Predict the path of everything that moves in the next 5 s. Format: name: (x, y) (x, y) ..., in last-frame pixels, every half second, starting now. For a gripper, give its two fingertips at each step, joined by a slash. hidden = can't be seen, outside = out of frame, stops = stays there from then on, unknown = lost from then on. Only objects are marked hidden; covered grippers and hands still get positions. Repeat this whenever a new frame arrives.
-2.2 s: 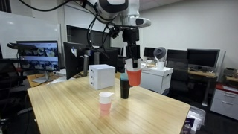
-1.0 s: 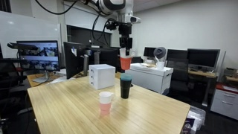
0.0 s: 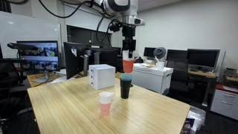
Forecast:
red and white cup: (128, 61) (127, 64) (127, 67) (127, 72) (127, 75) stops
gripper: (130, 58)/(126, 57) (129, 60)/(125, 59) (129, 63)/(125, 62) (129, 67)/(125, 65) (130, 69)/(125, 67) (131, 67)/(126, 65) (130, 59)/(123, 58) (124, 65)/(117, 64) (119, 79)/(112, 76) (107, 95)/(102, 89) (104, 104)/(98, 97)

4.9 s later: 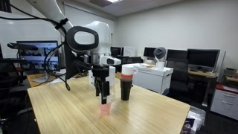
pink and white cup: (105, 103) (105, 103) (105, 103) (107, 102) (109, 100) (111, 88) (112, 72) (119, 65) (125, 59) (130, 54) (130, 55)
gripper: (104, 104)/(98, 96) (104, 106)/(99, 99) (105, 106)/(99, 99) (106, 104)/(101, 99) (111, 102)/(106, 97) (111, 89)/(105, 87) (115, 69)/(108, 68) (120, 50)/(114, 50) (129, 47)/(123, 47) (133, 53)/(127, 52) (134, 57)/(128, 56)

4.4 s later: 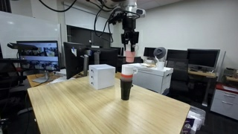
pink and white cup: (130, 53) (130, 55) (129, 56) (129, 57) (129, 60) (129, 62) (129, 64) stops
gripper: (133, 52)/(127, 51) (134, 57)/(128, 56) (134, 57)/(128, 56) (132, 56)/(126, 55) (131, 56)/(126, 55) (131, 58)/(125, 57) (132, 58)/(124, 57) (132, 54)/(124, 53) (127, 48)/(119, 48) (118, 53)/(110, 53) (114, 54)/(106, 53)

